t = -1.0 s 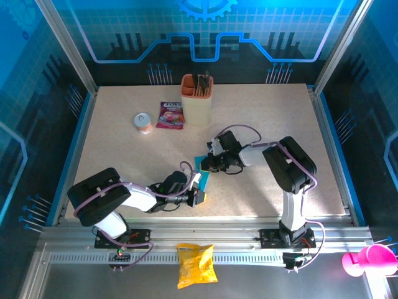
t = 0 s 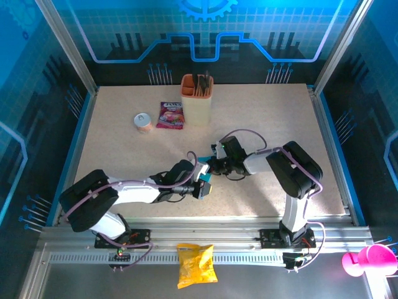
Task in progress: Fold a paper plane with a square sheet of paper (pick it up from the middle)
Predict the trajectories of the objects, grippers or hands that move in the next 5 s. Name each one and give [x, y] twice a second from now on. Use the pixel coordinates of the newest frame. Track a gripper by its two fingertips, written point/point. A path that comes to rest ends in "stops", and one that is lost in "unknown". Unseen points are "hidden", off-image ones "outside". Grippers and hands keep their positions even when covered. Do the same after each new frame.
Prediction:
blue paper plane: [202, 174] [205, 176] [207, 176] [208, 176] [208, 175] [208, 175] [208, 176] [208, 176] [213, 177] [203, 175] [191, 174]
robot's left gripper: [211, 188]/[211, 188] [209, 191]/[209, 191] [212, 189]/[212, 189] [213, 188]/[213, 188] [213, 188]/[213, 188] [212, 160]/[222, 162] [190, 164]/[203, 162] [198, 168]/[207, 166] [212, 169]/[212, 169] [208, 165]/[208, 165] [189, 164]/[190, 164]
robot's right gripper: [204, 171]/[204, 171] [203, 175]/[203, 175] [204, 169]/[208, 171] [205, 159]/[211, 164] [226, 138]/[232, 144] [233, 148]/[240, 154] [231, 174]/[239, 177] [231, 184]/[237, 187] [230, 185]/[235, 187] [229, 185]/[234, 187] [217, 191]/[222, 192]

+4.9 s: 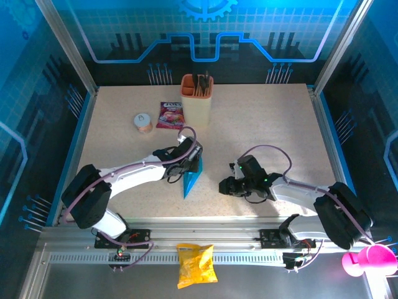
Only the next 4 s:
robot's left gripper: [191, 161]/[192, 161] [187, 168]/[193, 169] [189, 170]/[197, 173] [188, 173]/[197, 176] [190, 144]/[210, 148] [119, 136]/[144, 131] [117, 144]/[139, 140] [128, 139]/[148, 138] [127, 137]/[148, 136]
robot's right gripper: [219, 189]/[224, 190] [216, 191]/[221, 192] [217, 192]/[221, 192] [216, 189]/[221, 190] [225, 169]/[240, 172] [264, 140]/[287, 145] [262, 144]/[284, 144] [258, 139]/[279, 137] [257, 139]/[278, 136]

